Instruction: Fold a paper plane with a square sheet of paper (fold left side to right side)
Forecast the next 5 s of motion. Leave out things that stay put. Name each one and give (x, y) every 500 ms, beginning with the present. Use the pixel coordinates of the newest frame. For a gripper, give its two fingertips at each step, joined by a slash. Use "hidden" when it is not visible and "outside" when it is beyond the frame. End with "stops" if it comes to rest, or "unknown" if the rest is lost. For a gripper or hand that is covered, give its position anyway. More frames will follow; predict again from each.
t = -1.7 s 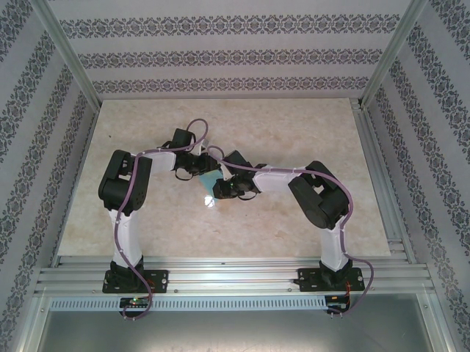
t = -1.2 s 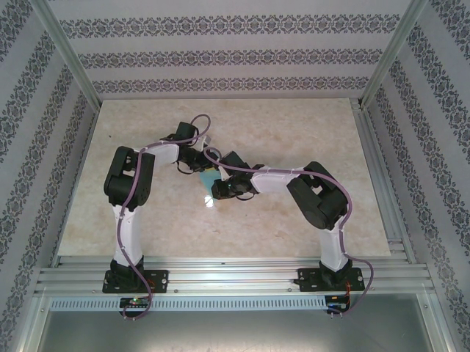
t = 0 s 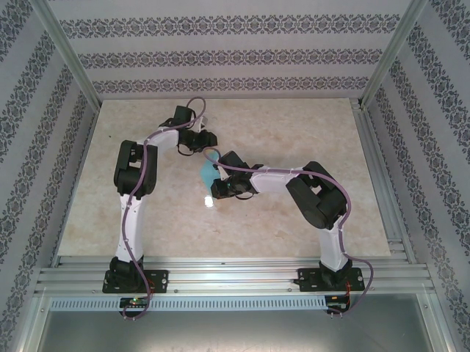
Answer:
light blue paper sheet: (214, 175) (215, 175) (216, 175) (217, 175) (217, 175) (218, 175) (216, 167) (213, 152) (214, 148) (213, 150) (213, 153)
robot's left gripper: (213, 147)/(217, 145) (195, 135)/(201, 133) (201, 179)/(208, 176) (210, 165)/(217, 162) (212, 163)/(219, 160) (217, 162)/(220, 161) (219, 155)/(219, 155) (214, 130)/(214, 130) (214, 130)/(215, 130) (214, 134)/(214, 134) (213, 134)/(213, 134)
robot's right gripper: (214, 195)/(215, 195) (214, 197)/(218, 197) (239, 175)/(247, 175) (247, 182)/(255, 182) (247, 183)/(255, 183) (246, 183)/(254, 183) (243, 183)/(253, 185) (224, 179)/(233, 181) (209, 176)/(215, 178) (209, 172)/(212, 174) (211, 171)/(213, 173)

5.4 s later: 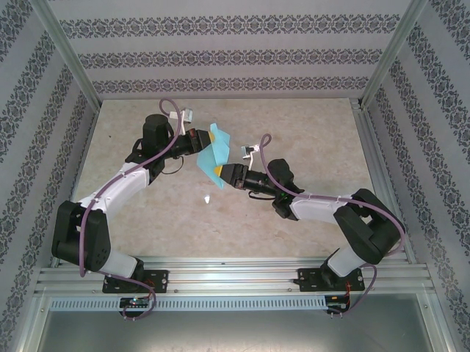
light blue paper sheet: (214, 155) (218, 160) (228, 170) (237, 180) (247, 191) (246, 189) (245, 187) (242, 187) (237, 189) (233, 189) (233, 189)
robot's left gripper: (214, 137)/(214, 137) (205, 139)/(212, 136) (151, 147)/(171, 143) (139, 168)/(162, 160) (174, 181)/(189, 177) (215, 183)/(228, 179) (230, 178)/(235, 176) (227, 170)/(227, 170) (226, 175)/(226, 175) (220, 173)/(228, 172) (217, 173)/(221, 173)
robot's right gripper: (214, 171)/(216, 172) (218, 177)/(219, 177) (240, 184)/(241, 183) (246, 197)/(252, 191) (230, 196)/(248, 187) (268, 186)/(283, 188) (271, 189)/(281, 192) (250, 197)/(253, 199) (232, 199)/(233, 200) (228, 204)/(229, 204) (227, 204)/(228, 205)

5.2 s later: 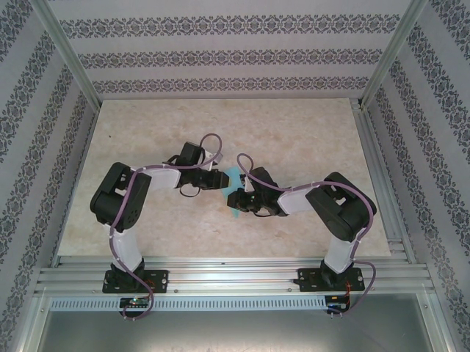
light blue paper sheet: (234, 189) (234, 190) (234, 191) (235, 194) (236, 198) stops
robot's left gripper: (226, 184)/(230, 184) (228, 188)/(231, 187) (228, 188)/(231, 188) (227, 188)/(230, 188) (228, 188)/(230, 188) (228, 188)/(230, 188) (228, 188)/(230, 188) (221, 184)/(229, 184) (222, 208)/(232, 214) (232, 214)/(244, 222) (230, 215)/(239, 220)
robot's right gripper: (226, 204)/(228, 205) (227, 204)/(229, 205) (226, 208)/(228, 209) (226, 216)/(229, 216) (226, 221)/(230, 222) (243, 195)/(251, 197) (246, 200)/(253, 202) (245, 199)/(245, 199) stops

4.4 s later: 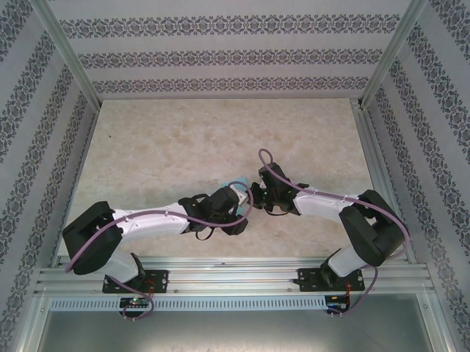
robot's left gripper: (232, 216)/(243, 224) (230, 214)/(240, 220) (232, 216)/(239, 221) (222, 220)/(233, 229) (226, 220)/(232, 226) (228, 221)/(230, 222) (229, 222)/(231, 224) (224, 219)/(230, 225) (226, 212)/(236, 224) (228, 213)/(233, 218) (230, 214)/(232, 216)
robot's right gripper: (244, 200)/(244, 200) (244, 201)/(244, 201) (246, 203)/(246, 203) (240, 199)/(240, 199) (238, 201)/(238, 201) (237, 198)/(243, 201) (244, 188)/(252, 193) (242, 197)/(242, 197) (240, 195)/(240, 195) (240, 197)/(240, 197) (240, 190)/(247, 194)

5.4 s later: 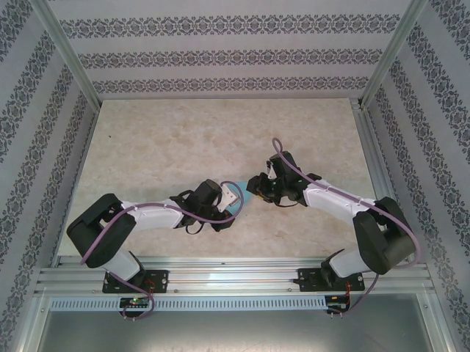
robot's left gripper: (230, 218)/(233, 220) (229, 220)/(231, 222) (229, 220)/(231, 222) (229, 220)/(231, 222) (228, 220)/(231, 223) (222, 207)/(231, 214) (213, 225)/(221, 229) stops
robot's right gripper: (247, 190)/(253, 194) (247, 193)/(255, 198) (243, 201)/(250, 207) (241, 204)/(247, 209) (244, 208)/(246, 209) (245, 209)/(245, 209) stops

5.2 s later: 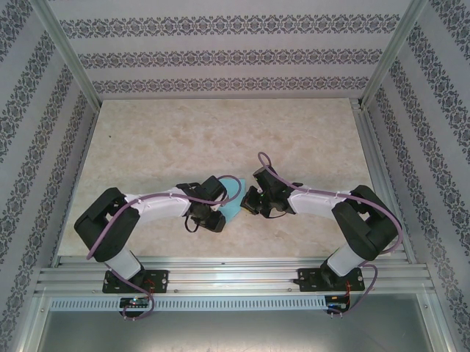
light blue paper sheet: (230, 200) (229, 201) (228, 201) (227, 200) (223, 200) (220, 200) stops
robot's left gripper: (212, 227)/(219, 230) (212, 225)/(221, 229) (221, 215)/(226, 215) (222, 214)/(225, 215) (221, 214)/(224, 215) (211, 194)/(215, 194) (213, 196)/(215, 196) (213, 196)/(215, 196) (211, 195)/(214, 195) (217, 219)/(219, 219) (221, 223)/(222, 223)
robot's right gripper: (242, 207)/(242, 207) (241, 206)/(241, 206) (241, 206)/(241, 206) (234, 199)/(234, 199) (229, 198)/(229, 198) (230, 200)/(231, 200) (225, 196)/(225, 196) (220, 197)/(220, 197) stops

